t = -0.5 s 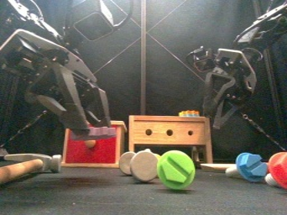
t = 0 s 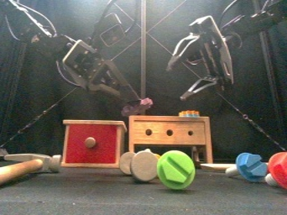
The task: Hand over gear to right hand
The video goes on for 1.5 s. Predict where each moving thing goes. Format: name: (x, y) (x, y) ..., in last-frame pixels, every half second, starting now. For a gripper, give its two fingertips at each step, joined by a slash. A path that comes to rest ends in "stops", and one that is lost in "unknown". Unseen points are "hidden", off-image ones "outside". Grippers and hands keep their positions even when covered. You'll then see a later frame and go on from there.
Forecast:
purple gear: (137, 108) (147, 96) (152, 91) (154, 94)
left gripper: (129, 107)/(141, 102) (141, 97)/(151, 90) (146, 93)/(156, 86) (145, 93)/(156, 87)
right gripper: (168, 70)/(182, 99) (155, 74)/(170, 102) (153, 78)/(163, 97) (155, 83)/(163, 91)

